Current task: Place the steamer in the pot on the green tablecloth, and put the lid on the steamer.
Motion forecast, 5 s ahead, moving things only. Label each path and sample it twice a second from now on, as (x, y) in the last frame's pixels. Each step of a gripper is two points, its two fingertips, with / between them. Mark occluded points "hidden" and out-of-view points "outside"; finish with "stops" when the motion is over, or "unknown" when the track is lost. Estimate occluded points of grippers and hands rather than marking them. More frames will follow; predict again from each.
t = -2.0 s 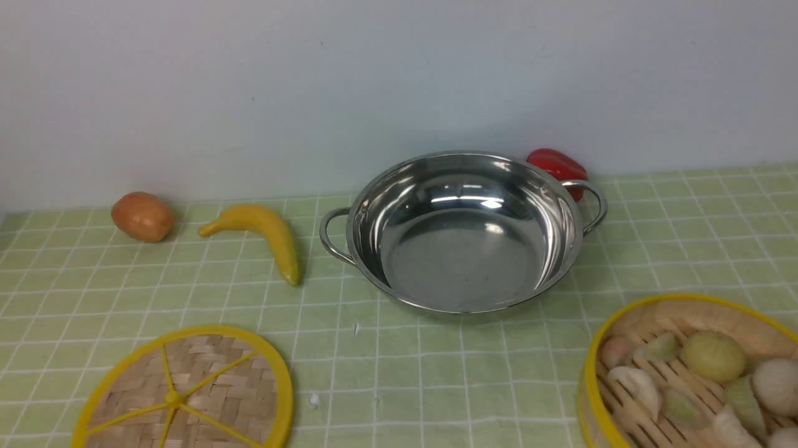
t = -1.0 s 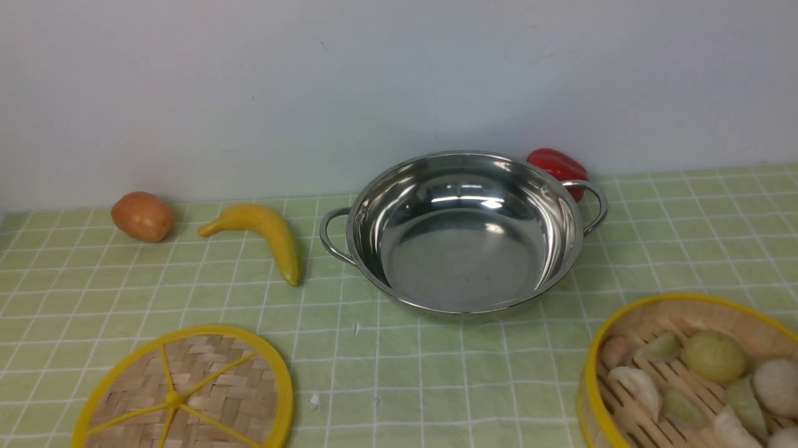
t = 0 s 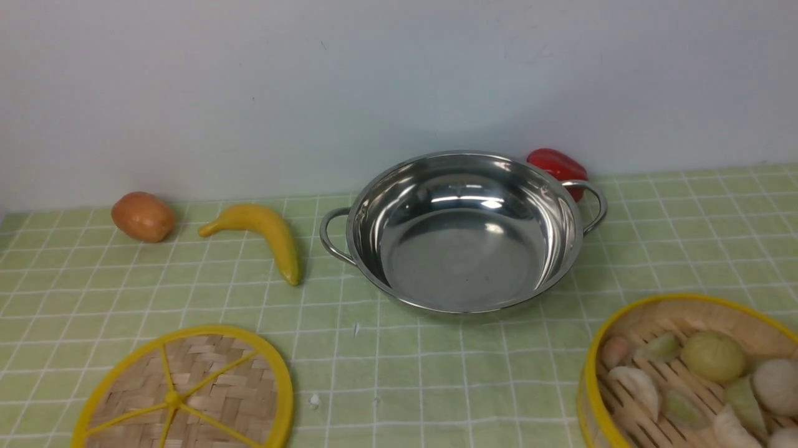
bamboo steamer with dumplings: (706, 393) (706, 393) (713, 381) (724, 360) (736, 339) (571, 146) (465, 185) (469, 215) (469, 228) stops
robot's right gripper: outside outside outside outside (700, 436)/(705, 430) (548, 241)/(550, 234) (463, 264)/(464, 258) (473, 297)/(473, 291) (472, 308)/(472, 283) (456, 263)/(463, 214) (458, 93)/(469, 81)

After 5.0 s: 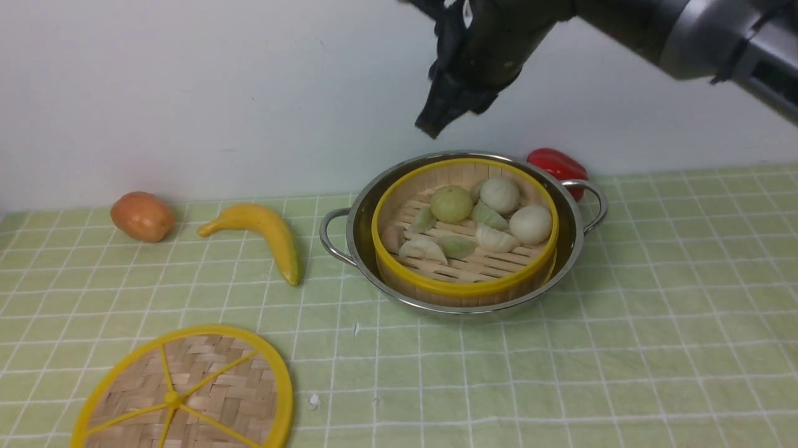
robot's left gripper: outside outside outside outside outside outside outside (10, 424)/(41, 416) outside/(17, 361) (76, 385)/(108, 385) (163, 384)/(188, 385)
robot's right gripper: (458, 93)/(469, 81) outside (633, 149)/(635, 148) outside outside outside outside stops

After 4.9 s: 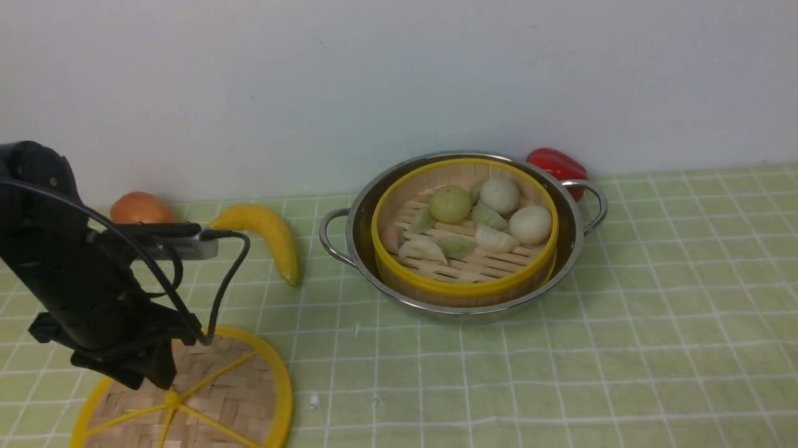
yellow-rimmed woven lid: (181, 408) (181, 408) (181, 408) (173, 417) (173, 177) (351, 182) (432, 191) (448, 203) (463, 215) stops
robot's left gripper: (143, 378)/(169, 379) (171, 374)/(194, 377) (165, 403)/(188, 407) (162, 411)/(174, 412) (151, 156)/(164, 161) (390, 140)/(394, 153) (428, 173)/(429, 186) (451, 175)/(451, 187) (465, 179)/(464, 191) (469, 184)/(467, 196) (473, 134)/(474, 187)

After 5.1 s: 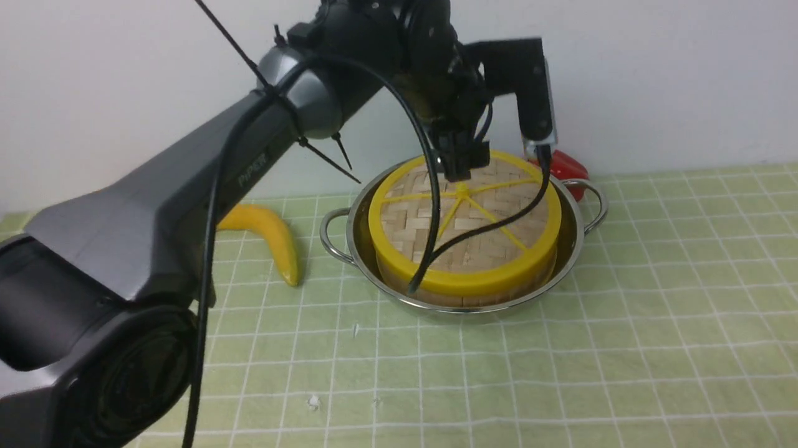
robot's left gripper: (473, 102)/(479, 165) (393, 125)/(419, 157) (391, 94)/(398, 98) outside (236, 34)/(239, 36) outside/(1, 297) outside outside stops

